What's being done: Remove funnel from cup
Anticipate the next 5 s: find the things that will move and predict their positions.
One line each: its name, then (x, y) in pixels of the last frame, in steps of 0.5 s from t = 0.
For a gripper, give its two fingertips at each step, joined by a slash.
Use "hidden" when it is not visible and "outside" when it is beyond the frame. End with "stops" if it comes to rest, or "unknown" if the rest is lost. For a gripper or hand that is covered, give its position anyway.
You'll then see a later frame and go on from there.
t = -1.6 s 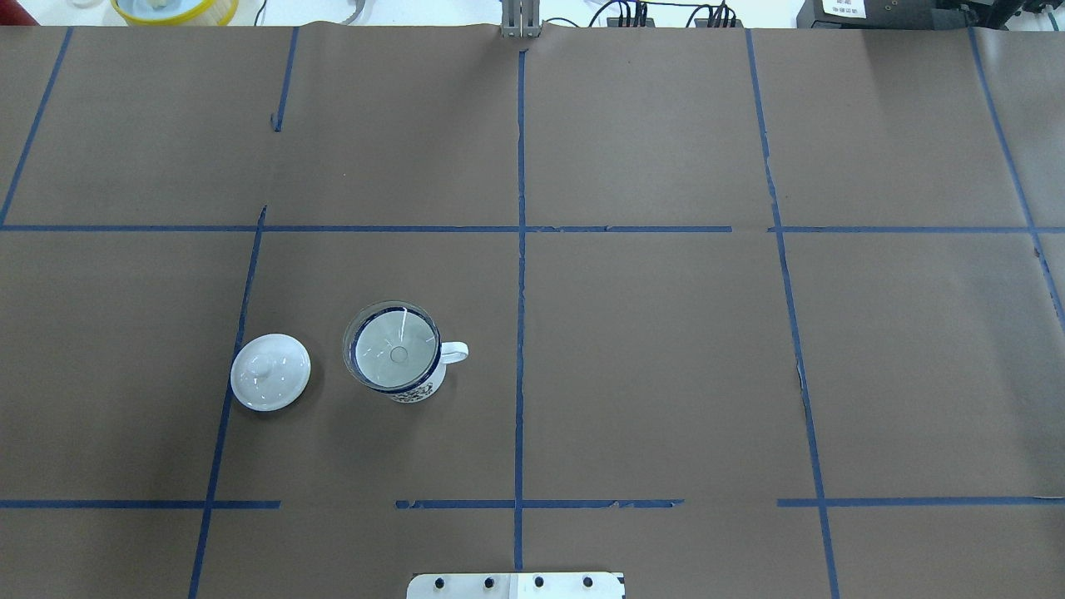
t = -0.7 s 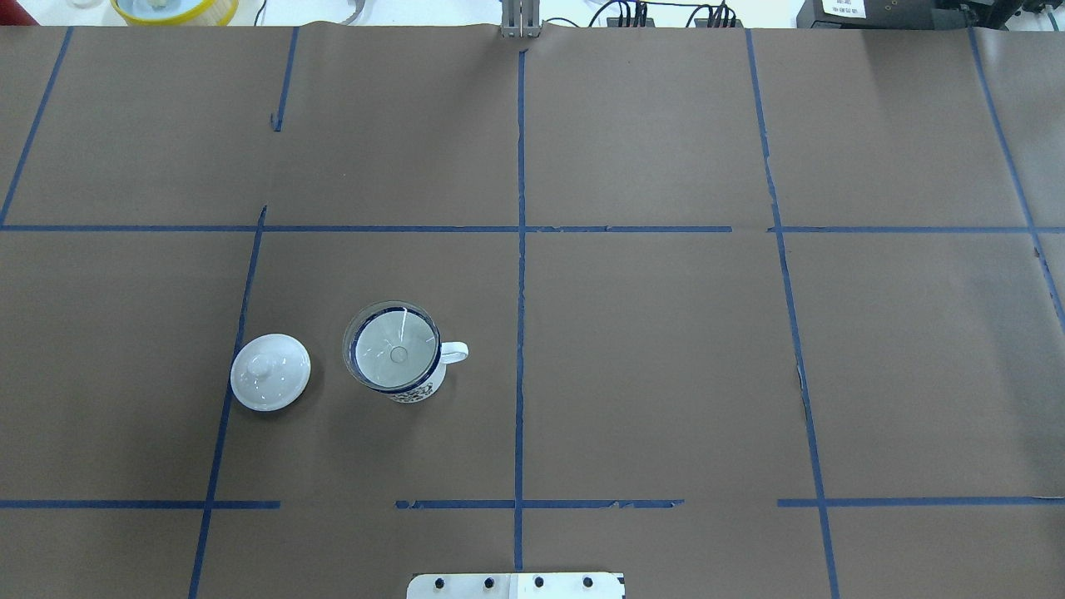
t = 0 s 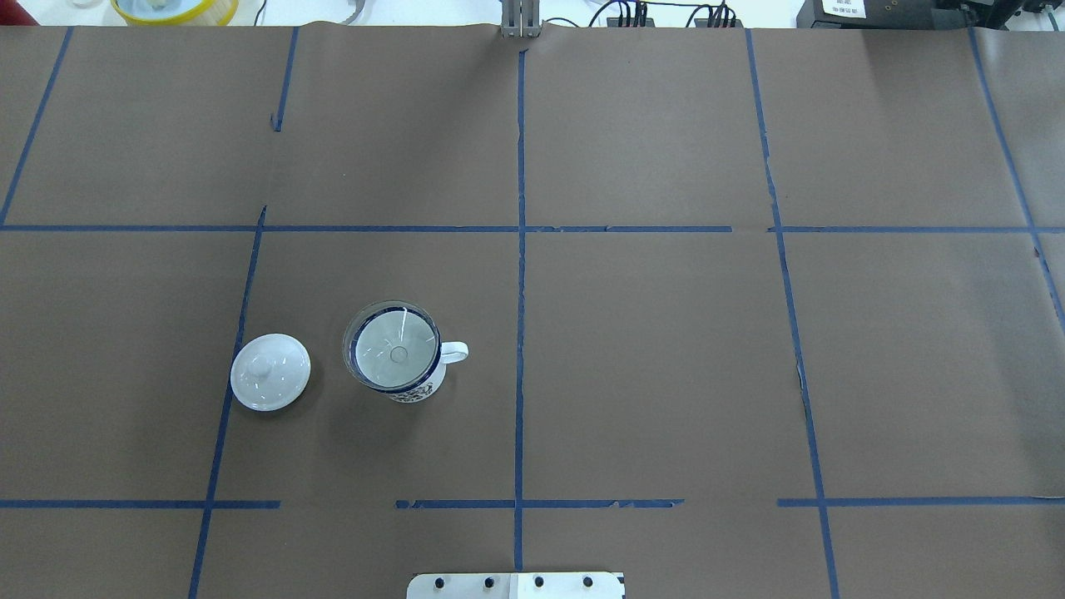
clear glass funnel: (393, 348) (393, 348) (393, 348) (393, 348) (393, 348) (393, 348) (391, 348) (389, 344) (353, 268) (356, 181) (378, 144)
robot's left gripper: outside (82, 98)/(137, 112) (294, 196)/(357, 186) (404, 280)/(476, 267) (409, 324)/(479, 312) (399, 338)/(464, 329) (422, 340)/(443, 337) (434, 335)/(437, 335) (406, 255)/(409, 254) (397, 143)/(400, 141) (402, 91)/(403, 88)

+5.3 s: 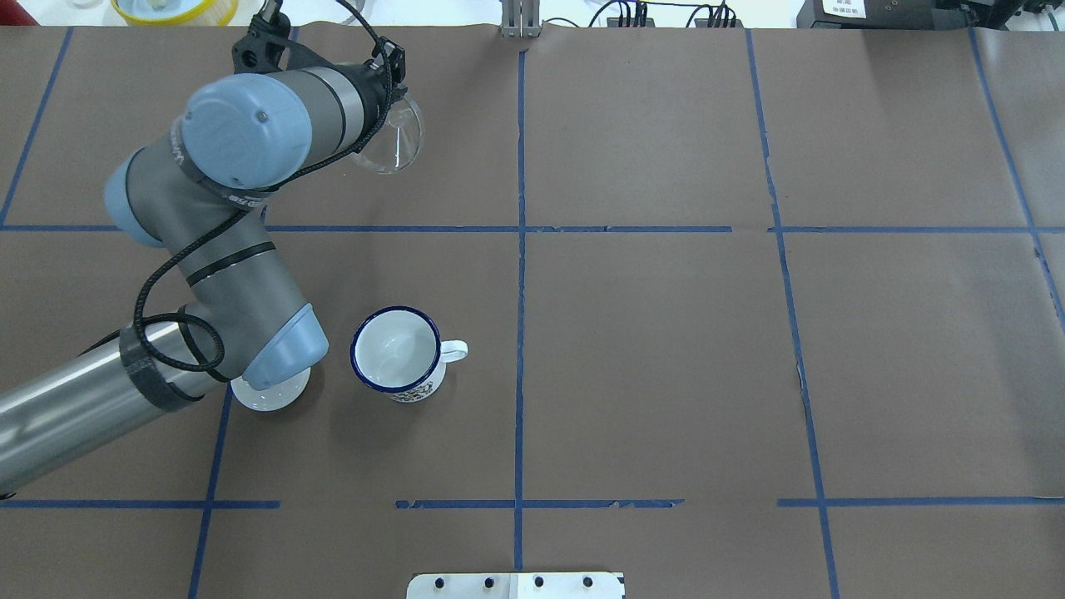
robot's left gripper: (390, 94)/(391, 91) (377, 117)/(377, 115) (375, 121)/(376, 119) (374, 121)/(396, 81) (350, 142)/(397, 103) (270, 164)/(342, 158) (173, 232)/(247, 245) (200, 311)/(264, 320) (226, 351)/(287, 361) (231, 356)/(286, 364) (252, 359)/(275, 362)

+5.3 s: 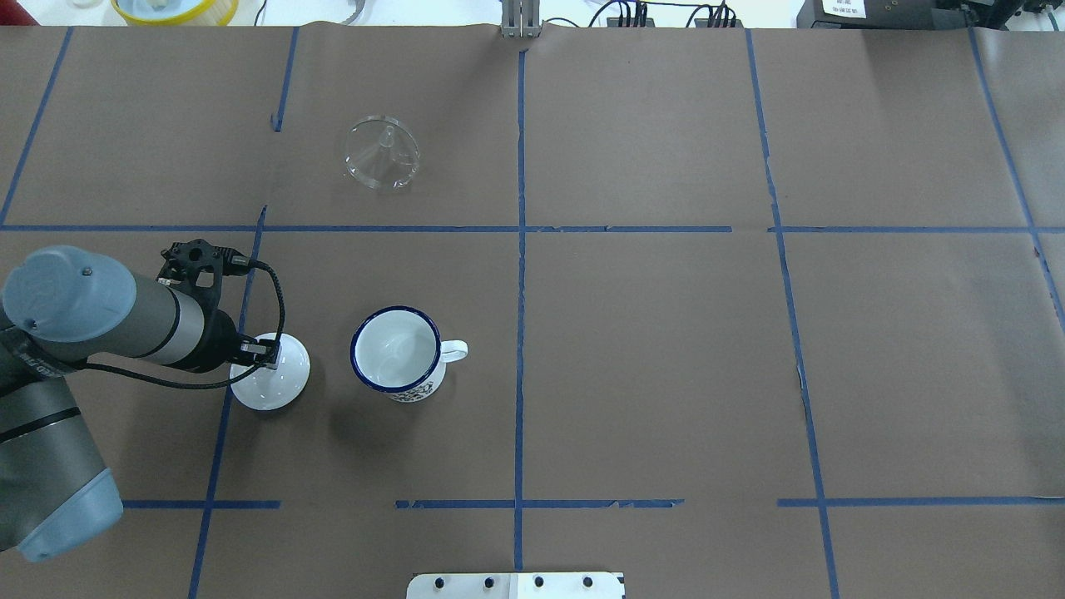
white round lid: (270, 371) (254, 349) (305, 315) (381, 319) (404, 329) (395, 337) (392, 344) stops
robot's left gripper: (251, 357)/(274, 360) (230, 332)/(256, 335) (278, 283)/(309, 283) (377, 302)/(406, 299) (385, 312)/(412, 309) (378, 316)/(405, 313) (374, 326)/(400, 323) (374, 335)/(400, 333) (372, 338)/(399, 335) (372, 339)/(401, 336) (348, 333)/(418, 327)

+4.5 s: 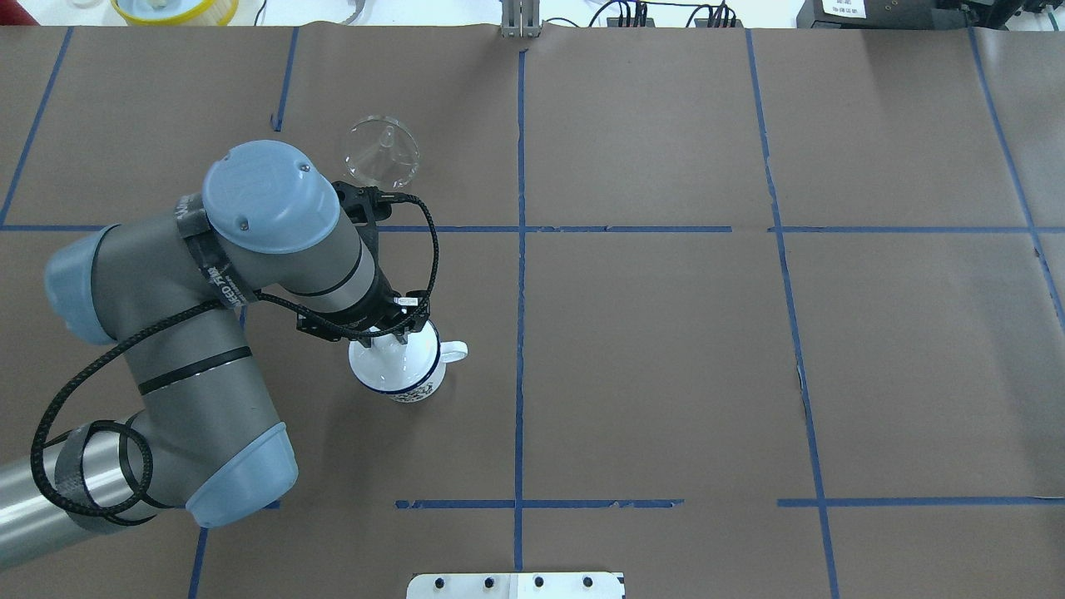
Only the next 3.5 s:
robot's left gripper: (371, 339)/(401, 336) (347, 332)/(418, 325) (243, 225)/(320, 231) outside/(53, 164) outside outside outside outside

